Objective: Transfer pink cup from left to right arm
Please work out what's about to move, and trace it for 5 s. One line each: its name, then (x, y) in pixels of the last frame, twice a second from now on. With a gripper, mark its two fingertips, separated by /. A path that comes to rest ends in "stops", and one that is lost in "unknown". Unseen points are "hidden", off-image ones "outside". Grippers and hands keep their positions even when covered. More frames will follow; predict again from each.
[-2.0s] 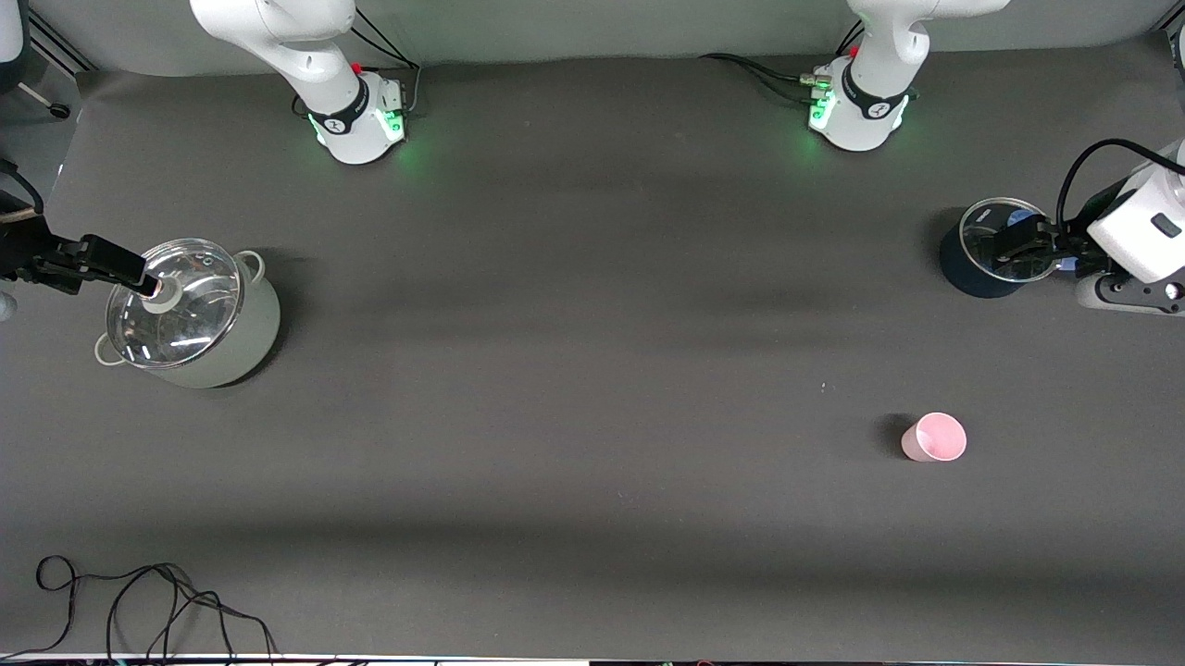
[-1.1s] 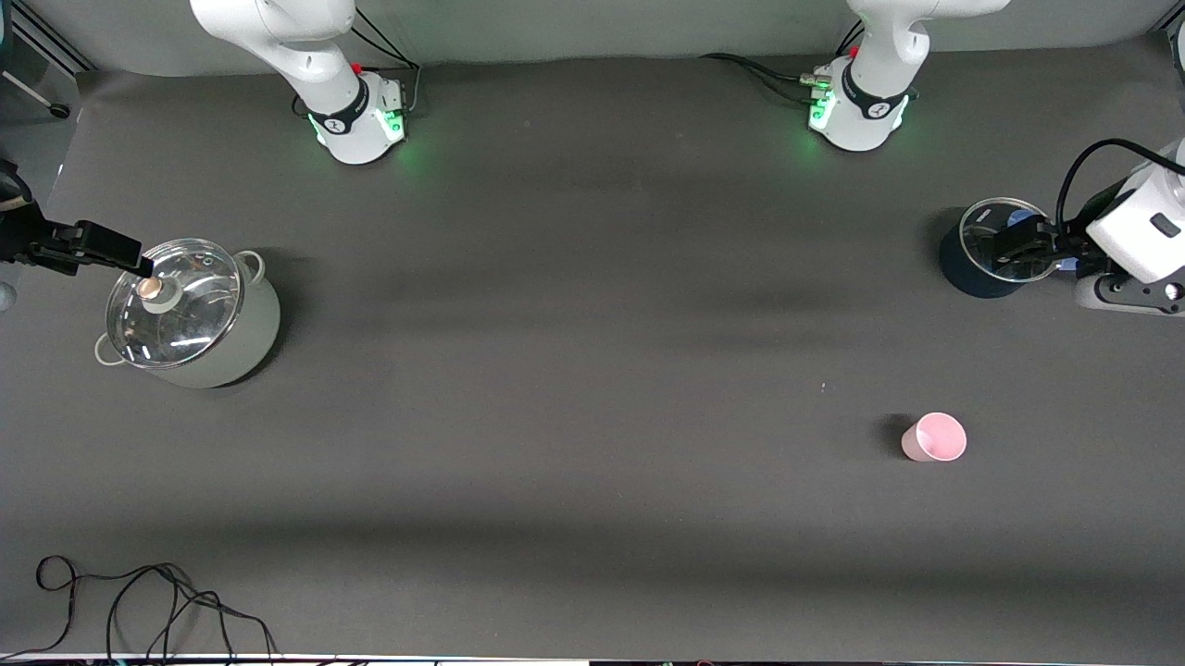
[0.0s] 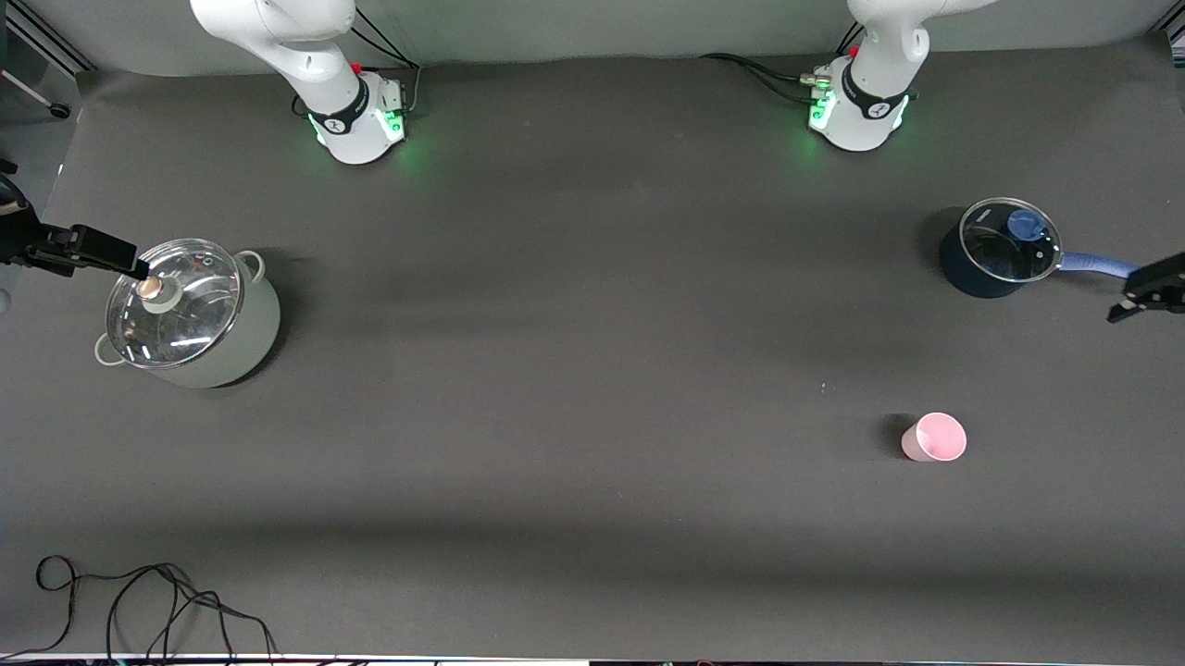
robot's left gripper: (1111, 319)/outside (1133, 364)/outside (1079, 391)/(1116, 447) (1005, 403)/(1032, 456) (973, 396)/(999, 444) (960, 391)/(985, 438) (955, 396)/(981, 443) (951, 402)/(979, 448) (941, 411)/(969, 457) (927, 420)/(956, 466) (911, 431)/(939, 475)

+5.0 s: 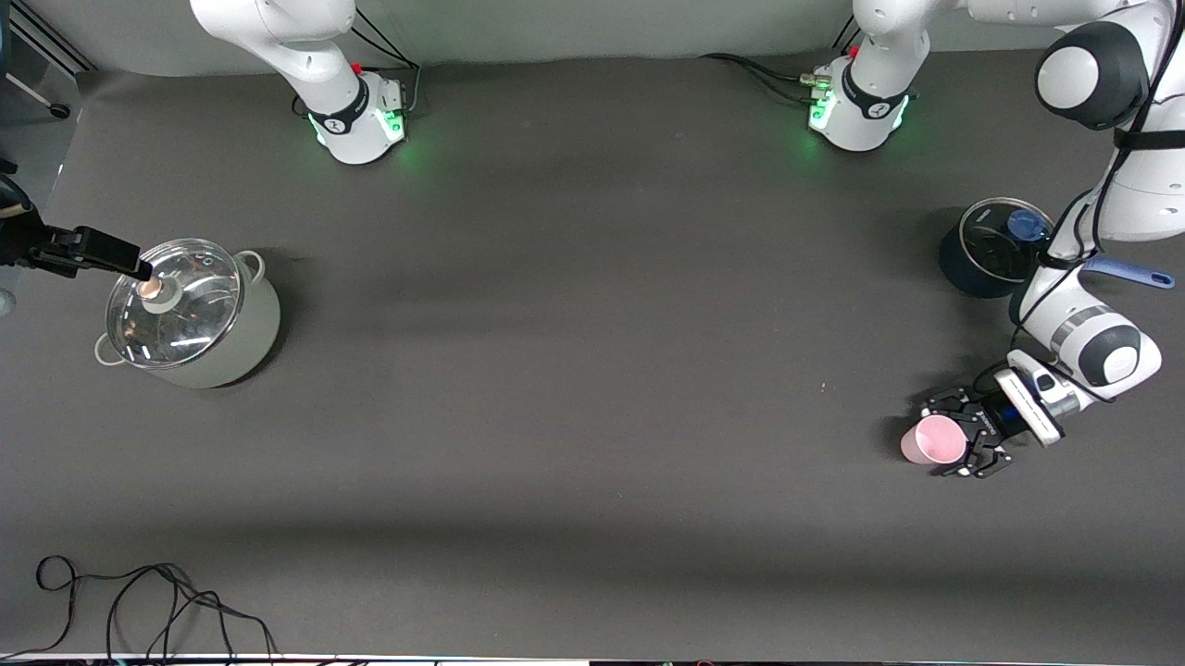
pink cup: (933, 440) (929, 450) (924, 461) (896, 456) (797, 404) (683, 342) (611, 295) (596, 285) (596, 285) stops
robot's left gripper: (912, 430)/(940, 474) (911, 440)/(931, 472) (917, 452)/(938, 487) (862, 435)/(883, 475) (769, 383)/(791, 427) (655, 330)/(680, 375) (589, 286)/(613, 328) (584, 283)/(609, 324) (583, 283)/(608, 325) (579, 283)/(605, 324) (572, 278)/(597, 319)
robot's right gripper: (79, 270)/(146, 273) (79, 270)/(147, 274) (79, 270)/(147, 274) (81, 263)/(148, 270) (184, 247)/(243, 271) (320, 224)/(364, 263) (421, 210)/(455, 259) (495, 188)/(523, 239) (543, 203)/(574, 253) (558, 228)/(587, 275) (572, 261)/(579, 272)

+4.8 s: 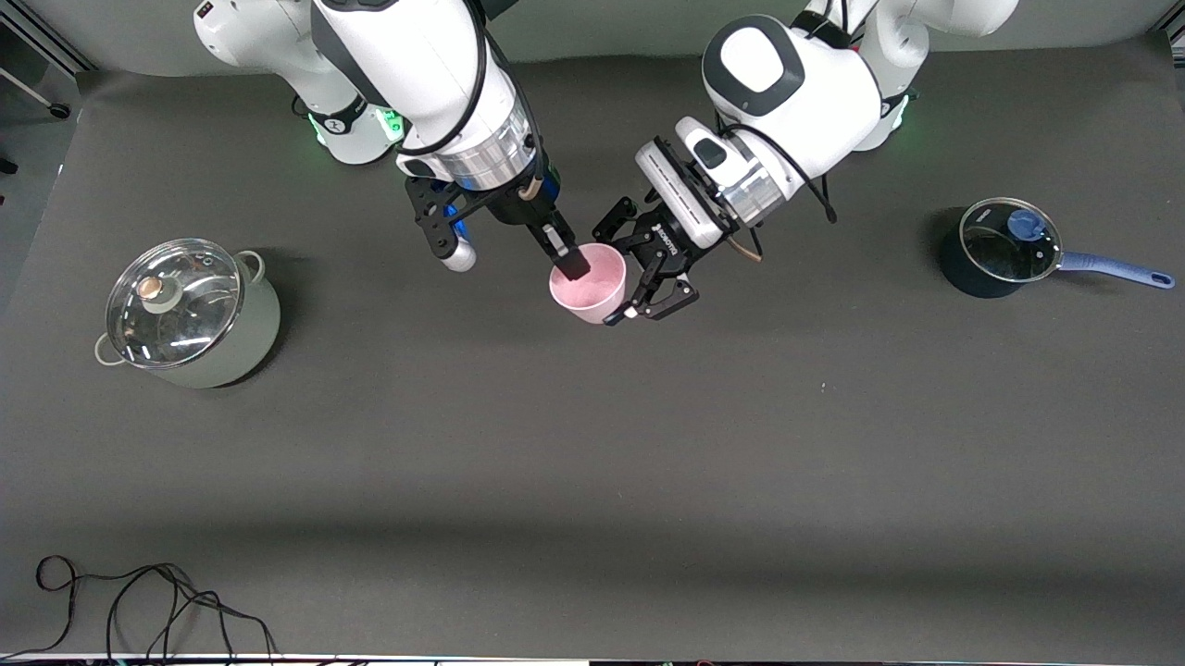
pink cup: (589, 283) (583, 280) (579, 283) (565, 293) (478, 311) (374, 333) (318, 356) (324, 375) (331, 379) stops
robot's left gripper: (576, 281)/(601, 323) (571, 278)/(595, 319) (571, 280)/(598, 323) (580, 280)/(619, 338) (637, 330)/(683, 386) (695, 345)/(732, 404) (806, 302)/(831, 362) (915, 272)/(957, 320) (961, 266)/(1026, 295) (983, 270)/(1058, 275) (986, 281)/(1061, 284)
robot's right gripper: (568, 252)/(582, 276) (574, 267)/(577, 270) (574, 268)/(576, 272) (562, 277)/(564, 280) (469, 300)/(471, 302) (354, 327)/(356, 328) (289, 352)/(292, 353) (309, 374)/(311, 375) (318, 376)/(320, 377) (305, 373)/(332, 382) (267, 362)/(314, 376)

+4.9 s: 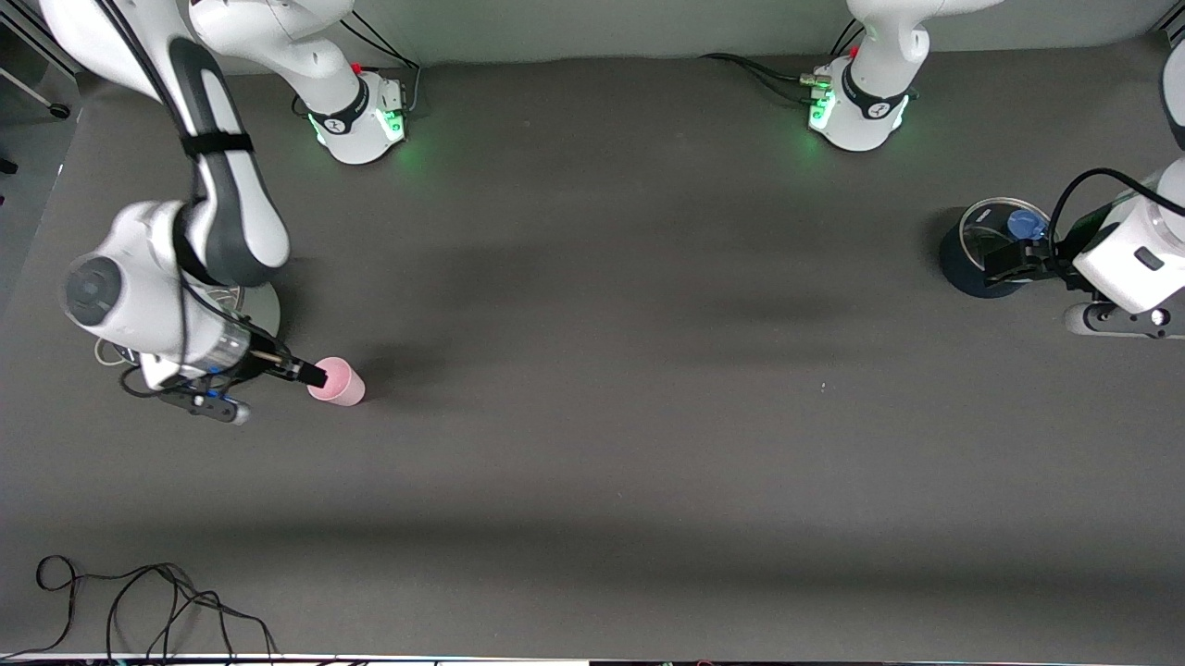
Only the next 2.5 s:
robot's right gripper: (278, 368)/(320, 381) (224, 333)/(276, 345) (135, 276)/(196, 287) (70, 270)/(134, 273) (81, 272)/(146, 273) (74, 271)/(145, 271)

